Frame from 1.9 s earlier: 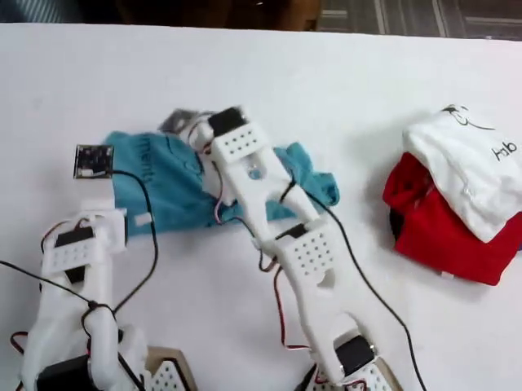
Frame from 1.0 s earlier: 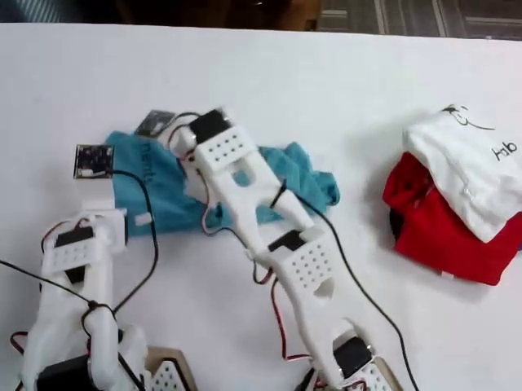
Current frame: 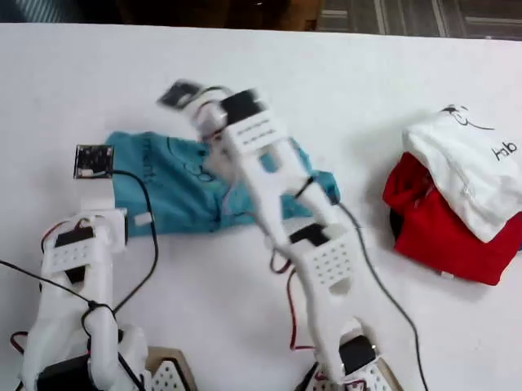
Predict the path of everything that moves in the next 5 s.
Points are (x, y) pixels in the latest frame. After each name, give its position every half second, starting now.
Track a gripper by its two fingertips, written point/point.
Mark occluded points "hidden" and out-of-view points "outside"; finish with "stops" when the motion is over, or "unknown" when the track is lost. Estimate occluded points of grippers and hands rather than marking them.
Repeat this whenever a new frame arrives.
teal printed T-shirt: (210, 185) (210, 185) (210, 185) (210, 185) (210, 185) (210, 185) (210, 185) (209, 185) (199, 185) (190, 186) (196, 186)
left gripper: (113, 205)/(106, 205) (113, 205)/(106, 205) (113, 205)/(106, 205) (113, 205)/(106, 205) (110, 205)/(103, 205) (100, 210)/(91, 210) (105, 230)/(85, 229) (114, 239)/(91, 233) (94, 232)/(82, 227) (83, 218)/(77, 215) (120, 190)/(114, 187)
right gripper: (227, 173)/(235, 168) (279, 171)/(290, 165) (294, 169)/(307, 162) (286, 166)/(298, 160) (289, 156)/(300, 151) (298, 137)/(309, 131) (303, 138)/(314, 133) (303, 138)/(314, 133) (303, 138)/(314, 133) (303, 138)/(314, 133) (314, 136)/(326, 131)

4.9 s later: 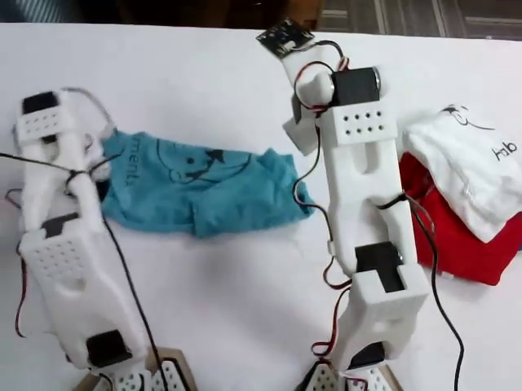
teal printed T-shirt: (196, 187) (199, 183) (195, 180) (190, 176) (186, 176) (188, 177) (188, 178) (188, 178) (198, 166) (208, 154) (212, 175)
left gripper: (101, 201)/(95, 198) (195, 144)/(188, 143) (146, 138)/(139, 137) (96, 132)/(91, 131) (110, 146)/(83, 145) (139, 156)/(104, 155) (135, 172)/(101, 167) (124, 189)/(92, 181) stops
right gripper: (303, 138)/(314, 133) (360, 128)/(372, 123) (364, 126)/(375, 122) (367, 125)/(379, 121) (340, 134)/(352, 129) (292, 150)/(309, 142) (264, 160)/(280, 153) (241, 169)/(254, 164) (259, 133)/(269, 128) (277, 97)/(284, 93) (276, 178)/(283, 173)

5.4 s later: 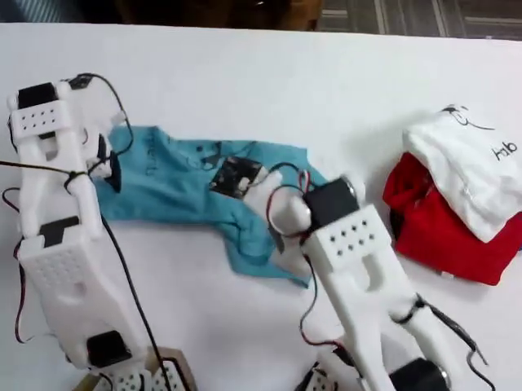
left gripper: (117, 192)/(88, 180) (106, 198)/(83, 181) (104, 215)/(85, 193) (97, 217)/(85, 200) (95, 216)/(87, 206) (95, 215)/(89, 210) (95, 215)/(90, 210) (95, 215)/(90, 210) (95, 215)/(90, 210) (95, 215)/(90, 210) (91, 192)/(86, 187)
right gripper: (276, 243)/(282, 238) (272, 238)/(285, 233) (282, 216)/(299, 214) (290, 204)/(308, 203) (290, 204)/(308, 203) (290, 204)/(308, 203) (285, 197)/(305, 201) (278, 189)/(300, 199) (275, 195)/(297, 206) (279, 207)/(291, 209) (285, 188)/(293, 185)

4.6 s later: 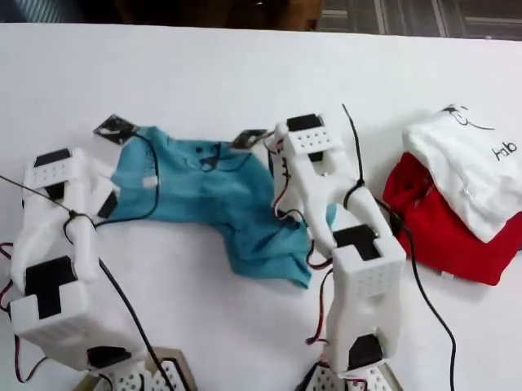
teal printed T-shirt: (216, 192) (212, 192) (209, 183) (197, 174) (235, 196) (241, 173) (241, 145) (243, 179) (244, 227) (244, 216) (243, 165)
left gripper: (95, 215)/(90, 210) (90, 186)/(85, 181) (67, 134)/(61, 130) (17, 105)/(10, 102) outside outside outside outside (2, 134)/(0, 140) (39, 108)/(36, 111) (101, 64)/(95, 63)
right gripper: (280, 209)/(290, 209) (286, 182)/(294, 179) (319, 108)/(326, 103) (371, 51)/(381, 49) (493, 37)/(495, 21) outside outside outside (515, 94)/(520, 86) (463, 65)/(469, 58) (375, 16)/(383, 13)

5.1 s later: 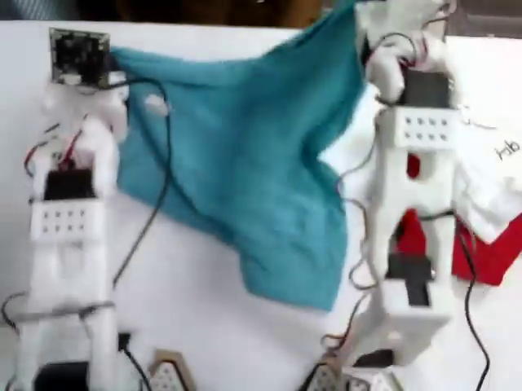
teal printed T-shirt: (242, 155) (242, 149) (243, 156) (242, 175) (241, 185) (238, 192) (237, 200) (237, 205) (238, 208) (237, 211) (235, 214)
left gripper: (113, 55)/(107, 54) (129, 38)/(122, 37) (137, 53)/(131, 51) (138, 86)/(132, 84) (130, 104)/(124, 100) (118, 131)/(112, 126) (107, 175)/(101, 169) (100, 188)/(94, 182) (98, 194)/(92, 188) stops
right gripper: (357, 7)/(365, 4) (339, 4)/(347, 2) (324, 15)/(333, 12) (315, 50)/(323, 47) (321, 77)/(329, 73) (327, 118)/(334, 114) (330, 171)/(337, 167) (331, 230)/(338, 226) (322, 270)/(329, 266) (314, 290)/(321, 285) (306, 299)/(315, 295)

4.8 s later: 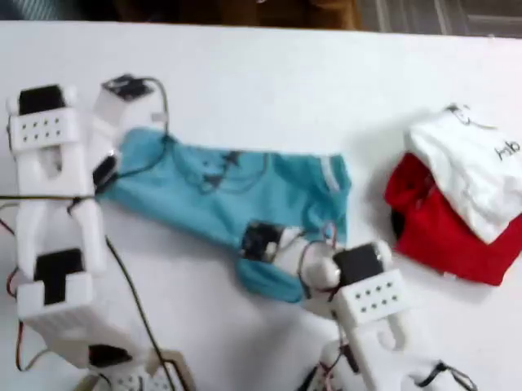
teal printed T-shirt: (237, 213) (232, 216) (230, 218) (230, 218) (230, 217) (230, 216) (231, 216) (233, 216) (229, 214) (219, 211) (209, 208)
left gripper: (98, 194)/(92, 188) (106, 191)/(85, 178) (121, 171)/(94, 160) (137, 148)/(109, 144) (140, 147)/(118, 147) (131, 152)/(116, 152) (137, 150)/(125, 149) (142, 149)/(133, 147) (136, 148)/(127, 146) (115, 147)/(106, 146) (94, 146)/(84, 146)
right gripper: (306, 299)/(314, 295) (305, 298)/(318, 297) (313, 264)/(331, 264) (321, 212)/(343, 213) (320, 168)/(341, 172) (322, 166)/(341, 173) (328, 165)/(345, 169) (335, 164)/(348, 166) (339, 163)/(350, 163) stops

